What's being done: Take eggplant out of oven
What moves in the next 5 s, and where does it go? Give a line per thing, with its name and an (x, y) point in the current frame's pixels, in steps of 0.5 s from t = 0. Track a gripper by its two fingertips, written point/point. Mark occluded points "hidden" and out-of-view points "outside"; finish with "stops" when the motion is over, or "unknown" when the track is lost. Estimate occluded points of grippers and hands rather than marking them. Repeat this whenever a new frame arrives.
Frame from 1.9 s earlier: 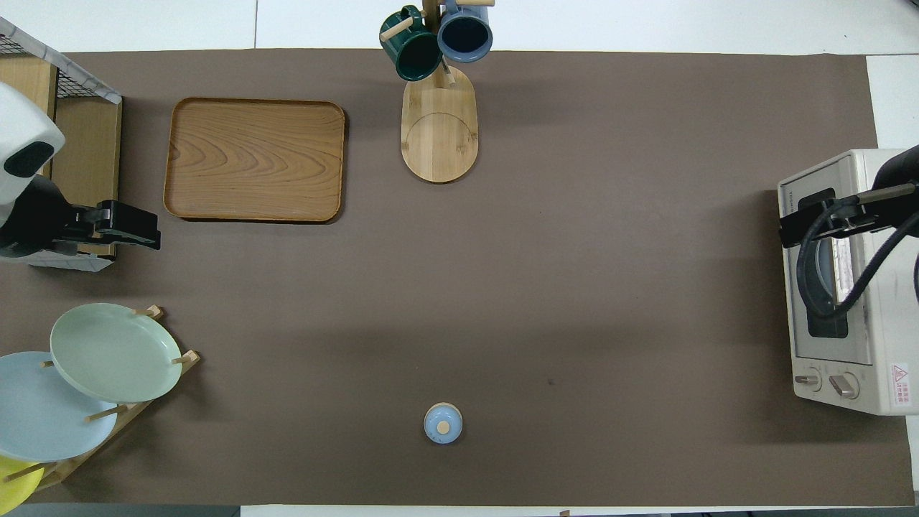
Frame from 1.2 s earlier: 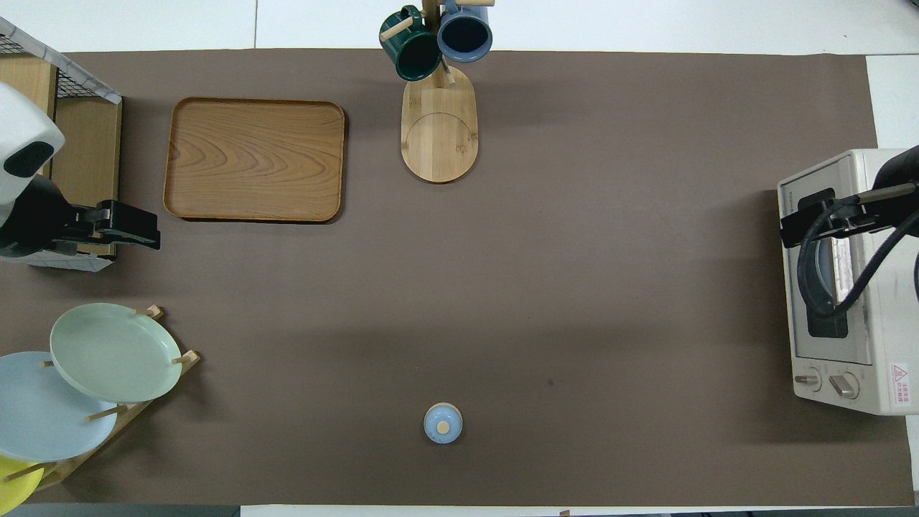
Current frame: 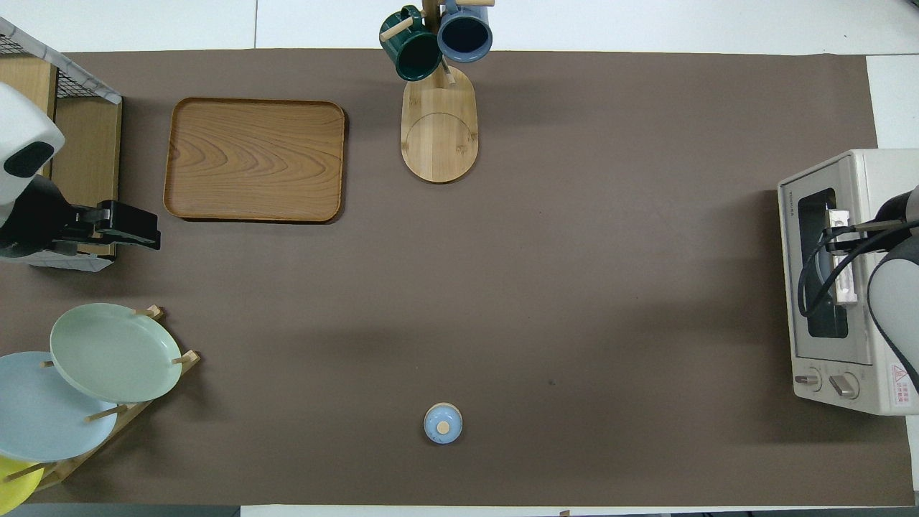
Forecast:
toaster oven door: (824, 263) (824, 263) (822, 263) (794, 263) (760, 266) (750, 268) stops
robot's right gripper: (840, 247)/(840, 247) (846, 258)/(845, 258) (840, 262)/(840, 262) (783, 262)/(783, 263) (713, 263)/(712, 263) (699, 265)/(699, 265) (687, 267)/(687, 267) (686, 250)/(680, 251) (756, 253)/(733, 255) (757, 261)/(736, 265) (768, 260)/(746, 265)

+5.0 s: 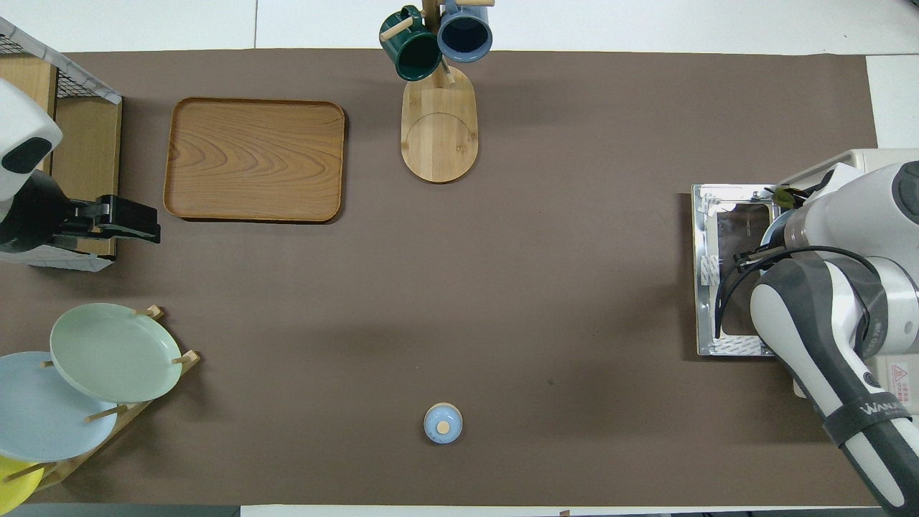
dark purple eggplant: (818, 218) (818, 218) (805, 210) (774, 211) (712, 201) (631, 239) (524, 289) (470, 301) (447, 314) (440, 320) (439, 320)
light blue plate: (813, 253) (813, 253) (810, 248) (790, 236) (723, 242) (623, 274) (507, 320) (453, 324) (443, 321) stops
robot's left gripper: (150, 231)/(71, 237) (150, 229)/(71, 235) (151, 228)/(71, 234) (151, 225)/(71, 231) (151, 225)/(71, 231) (151, 224)/(71, 230) (151, 224)/(72, 230) (149, 223)/(70, 230) (149, 220)/(71, 230) (190, 205)/(119, 231) (331, 222)/(276, 261)
robot's right gripper: (768, 260)/(746, 266) (773, 262)/(752, 267) (765, 265)/(763, 265) (750, 261)/(749, 261) (656, 262)/(654, 262) (556, 302)/(554, 302) (459, 340)/(458, 341) (400, 340)/(399, 340) (398, 324)/(377, 329) (521, 275)/(508, 279) (626, 261)/(626, 261)

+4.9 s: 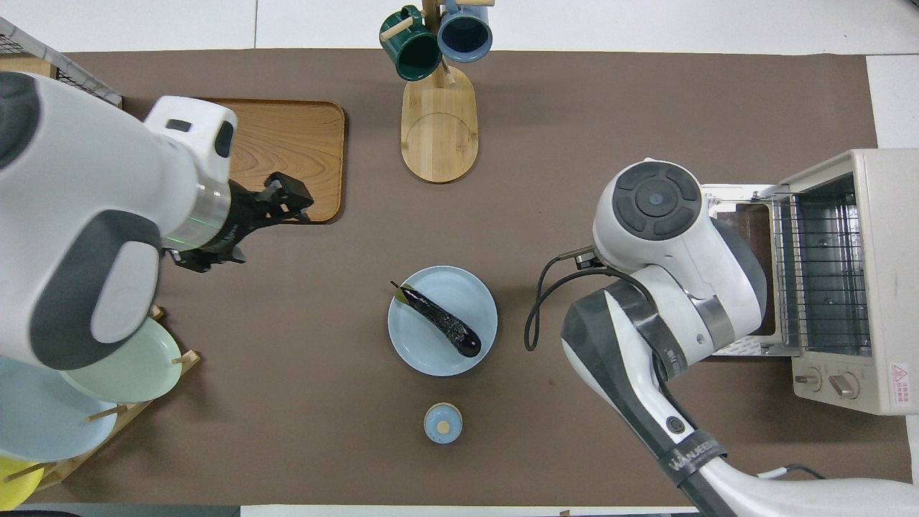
dark purple eggplant: (439, 320) (439, 320) (439, 320) (439, 320) (439, 320) (439, 312) (366, 256) (264, 184) (257, 156) (256, 152) (258, 148)
toaster oven door: (744, 270) (744, 270) (744, 270) (744, 270) (744, 270) (744, 270) (748, 268) (770, 266) (803, 263) (822, 263) (824, 263)
robot's left gripper: (299, 212)/(240, 250) (410, 256)/(369, 298) (447, 283)/(417, 325) (457, 291)/(427, 331) (457, 301)/(435, 330) (451, 307)/(439, 321) (374, 239)/(357, 251) (272, 181)/(253, 185) (265, 156)/(247, 156) (265, 155)/(242, 155) (263, 130)/(210, 131)
robot's right gripper: (617, 258)/(616, 258) (651, 263)/(651, 263) (659, 264)/(658, 265) (668, 263)/(667, 263) (679, 264)/(678, 264) (687, 260)/(686, 260) (694, 256)/(694, 256) (745, 240)/(744, 240) (812, 236)/(812, 236) (846, 242)/(846, 242) (833, 247)/(832, 247)

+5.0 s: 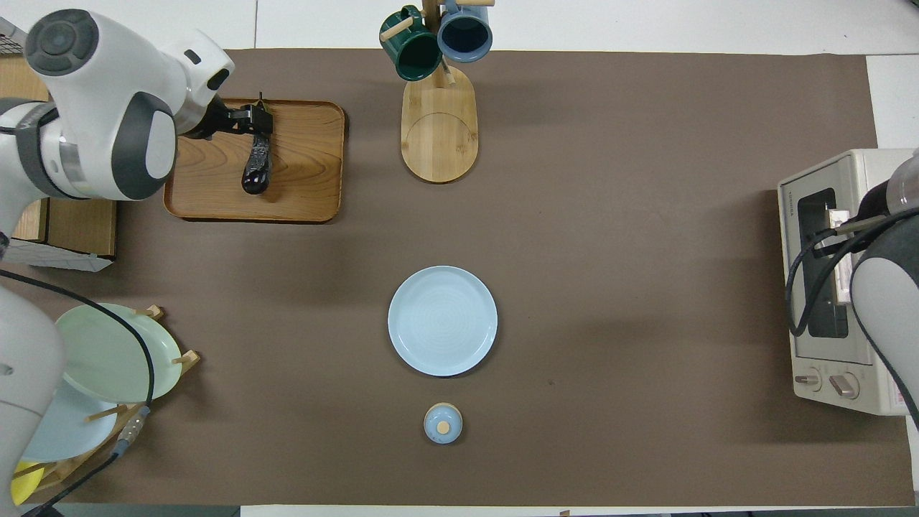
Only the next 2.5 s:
robot's left gripper: (261, 129)/(208, 131) (206, 142)/(138, 147) (164, 213)/(85, 219) (173, 238)/(94, 245) (147, 244)/(65, 249) (153, 245)/(72, 251)
robot's right gripper: (832, 248)/(831, 248) (830, 253)/(804, 260) (856, 240)/(782, 259) (847, 236)/(772, 256) (856, 239)/(780, 255) (853, 242)/(776, 252)

